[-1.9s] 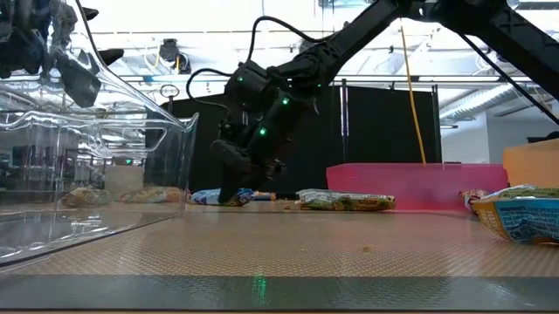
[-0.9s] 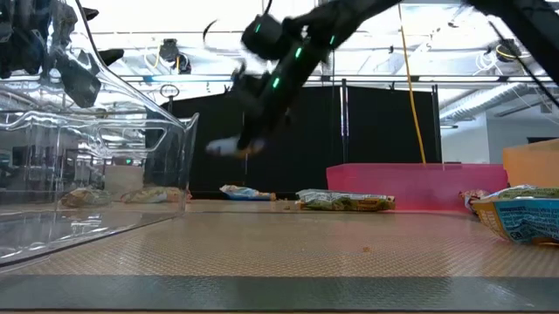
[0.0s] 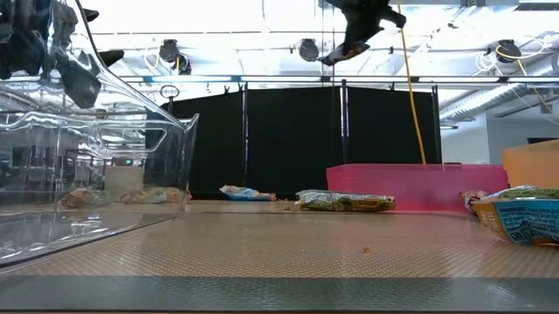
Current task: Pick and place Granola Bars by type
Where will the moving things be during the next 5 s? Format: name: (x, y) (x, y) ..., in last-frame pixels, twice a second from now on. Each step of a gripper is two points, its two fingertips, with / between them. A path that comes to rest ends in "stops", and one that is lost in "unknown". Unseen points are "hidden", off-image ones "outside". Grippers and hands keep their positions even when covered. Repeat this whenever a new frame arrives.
blue and white granola bar: (344, 54) (353, 88) (358, 132) (363, 158) hidden hidden hidden hidden hidden hidden hidden
robot's right gripper: (346, 55)/(346, 55) (354, 92)/(354, 92) (357, 134)/(357, 134) (362, 162)/(362, 162) (371, 183)/(371, 183) (367, 201)/(370, 200) (360, 181)/(368, 181) (358, 131)/(361, 132) (385, 105)/(379, 108) (436, 100)/(416, 101) (472, 111)/(439, 110)

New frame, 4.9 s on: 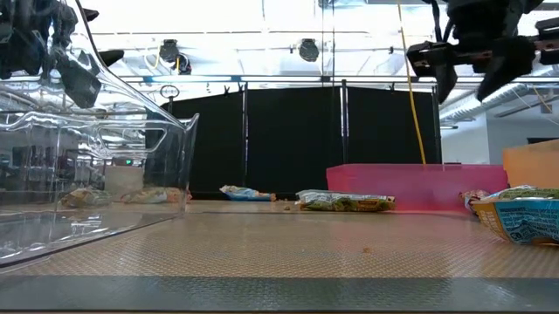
red and white granola bar: (484, 201) (484, 201) (484, 202) (485, 202) (486, 203) (479, 197) (457, 155) (444, 90) (440, 24) (475, 12) (508, 14)
robot's right gripper: (467, 104)/(434, 105) (479, 138)/(445, 133) (489, 174)/(452, 168) (485, 191)/(447, 185) (499, 213)/(460, 207) (470, 208)/(467, 208) (449, 169)/(447, 168) (434, 90)/(433, 90) (445, 41)/(444, 41) (500, 20)/(500, 21) (537, 36)/(536, 36)

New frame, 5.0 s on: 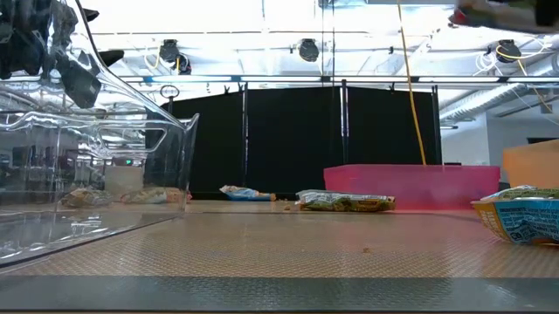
red and white granola bar: (508, 14) (538, 79) (554, 125) hidden hidden hidden hidden hidden hidden hidden hidden
robot's left gripper: (121, 52)/(95, 16) (121, 52)/(95, 16) (121, 52)/(95, 15) (121, 52)/(95, 16) (121, 52)/(95, 16) (121, 52)/(95, 16) (121, 52)/(95, 16) (121, 52)/(95, 16) (122, 49)/(98, 12) (126, 30)/outside (128, 19)/outside
robot's right gripper: (537, 36)/(536, 36) outside outside outside outside outside outside outside outside outside/(369, 0) (351, 17)/(353, 31)

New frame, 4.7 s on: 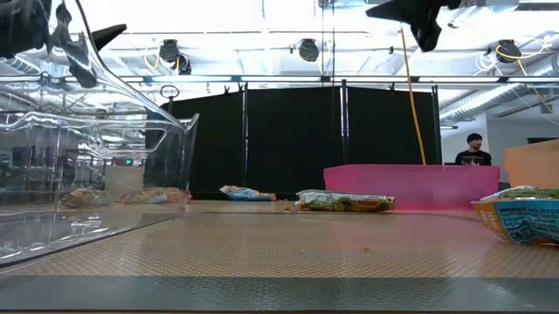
robot's left gripper: (124, 23)/outside (133, 16)/outside (144, 1)/outside (155, 23)/(157, 23) (153, 66)/(152, 71) (146, 101)/(145, 108) (149, 136)/(146, 141) (148, 162)/(147, 165) (145, 182)/(142, 185) (144, 194)/(142, 196) (143, 194)/(143, 194)
robot's right gripper: (358, 3)/(359, 20) (351, 12)/(352, 28) outside outside outside outside outside outside outside outside outside

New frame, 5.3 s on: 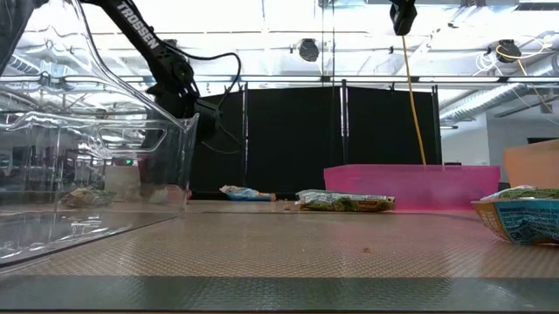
red and white granola bar: (156, 194) (172, 159) (194, 116) (234, 45) hidden hidden hidden hidden hidden hidden hidden
robot's left gripper: (144, 191)/(144, 191) (160, 163)/(160, 163) (189, 120)/(189, 120) (238, 46)/(239, 46) outside outside outside outside outside outside outside

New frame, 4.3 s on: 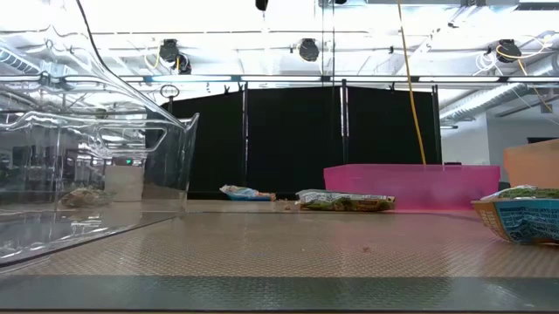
robot's left gripper: outside outside outside outside (169, 11)/outside (167, 12)/outside (163, 16)/outside stops

